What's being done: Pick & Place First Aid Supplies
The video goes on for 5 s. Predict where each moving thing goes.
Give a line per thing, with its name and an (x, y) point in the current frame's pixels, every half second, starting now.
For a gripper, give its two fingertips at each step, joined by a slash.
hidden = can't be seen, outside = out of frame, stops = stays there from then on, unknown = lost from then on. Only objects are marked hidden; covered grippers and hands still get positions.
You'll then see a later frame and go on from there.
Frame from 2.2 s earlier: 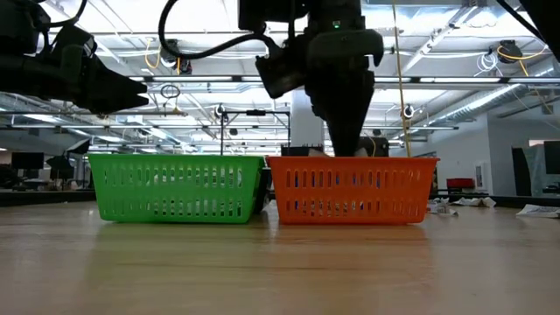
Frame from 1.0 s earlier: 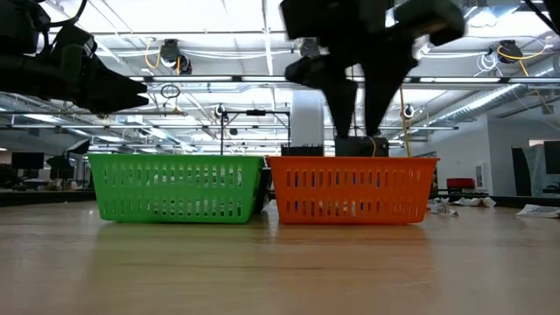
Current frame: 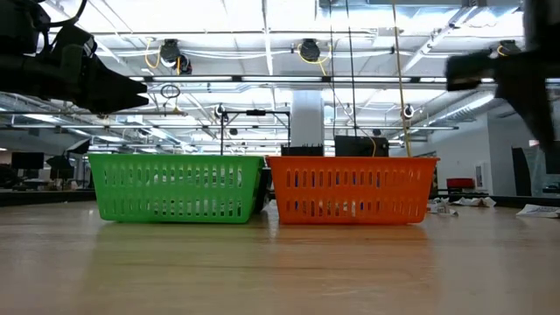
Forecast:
white first aid packet: hidden hidden hidden hidden hidden (529, 132) (465, 124) (385, 120) (345, 143) hidden hidden
robot's right gripper: outside/(539, 146) outside outside outside outside (519, 121)/(519, 121) (485, 121)/(485, 121) (387, 120)/(387, 120) (355, 139)/(355, 139) (345, 157)/(345, 157) (344, 155)/(342, 156)

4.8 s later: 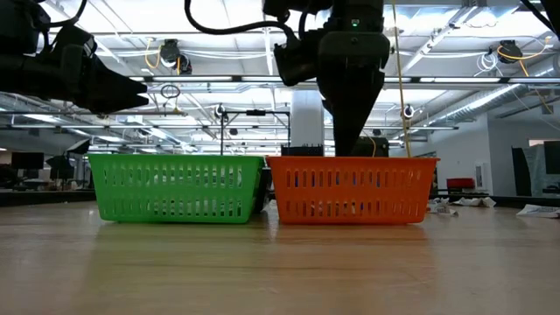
orange-brown first aid packet: hidden hidden hidden hidden hidden hidden hidden hidden (553, 135) (500, 127) (406, 124)
robot's right gripper: (343, 157)/(343, 157) (358, 140)/(354, 142) (447, 136)/(432, 138) (556, 141)/(522, 145) outside/(553, 160) outside outside outside outside (501, 121)/(501, 121) (399, 130)/(398, 130)

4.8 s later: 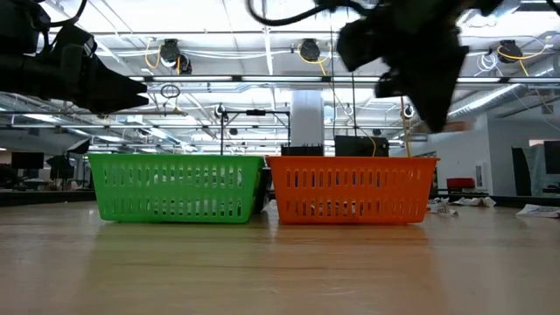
orange-brown first aid packet: (441, 127) (353, 119) (364, 162) hidden hidden hidden hidden hidden hidden hidden hidden
robot's right gripper: (439, 128)/(439, 128) (353, 126)/(353, 126) (362, 162)/(362, 162) (359, 176)/(358, 177) (362, 173)/(357, 177) (350, 135)/(352, 143) (354, 127)/(362, 136) (452, 149)/(468, 152) outside outside outside

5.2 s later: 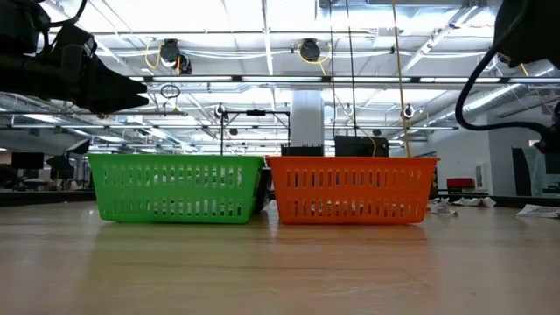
orange and white packet: hidden hidden hidden hidden hidden (484, 135) (373, 113) (340, 146) hidden hidden hidden
robot's right gripper: outside outside outside outside outside (474, 138)/(474, 138) (367, 120)/(367, 120) (341, 143)/(341, 143) (344, 178)/(344, 178) (345, 178)/(344, 179) (339, 144)/(338, 149)

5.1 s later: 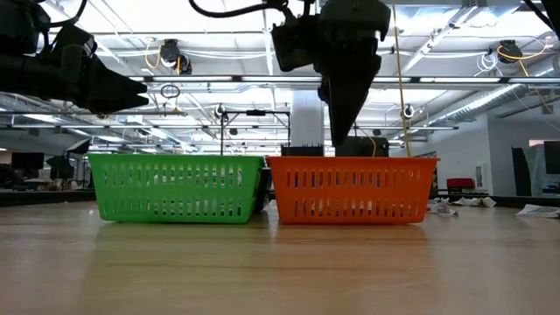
white printed sachet: (540, 211) (540, 211) (540, 211) (540, 211) (540, 211) (540, 211) (536, 211) (532, 177) (528, 144) (426, 118) (361, 120)
robot's right gripper: (338, 138)/(337, 143) (337, 145)/(354, 148) (413, 143)/(430, 145) (499, 157)/(516, 156) (521, 177)/(539, 174) (531, 208)/(549, 206) (536, 207)/(536, 207) (520, 172)/(520, 172) (529, 138)/(529, 138) (432, 118)/(432, 118) (361, 114)/(361, 114)

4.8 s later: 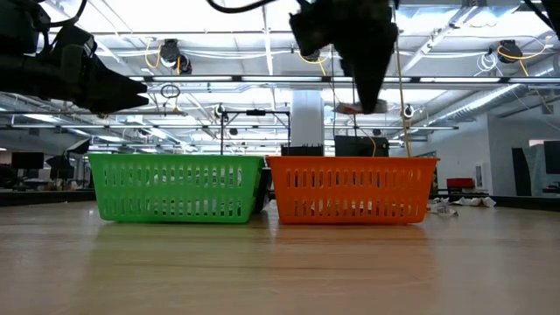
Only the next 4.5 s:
white printed sachet: (361, 107) (360, 140) hidden hidden hidden hidden hidden hidden hidden hidden
robot's right gripper: (376, 113)/(376, 113) (369, 142)/(369, 142) (371, 175)/(371, 175) (370, 177)/(365, 176) (344, 138)/(354, 142) (334, 137)/(356, 140) (378, 141)/(398, 143) (409, 143)/(429, 144) (418, 168)/(438, 169) (425, 199)/(445, 199)

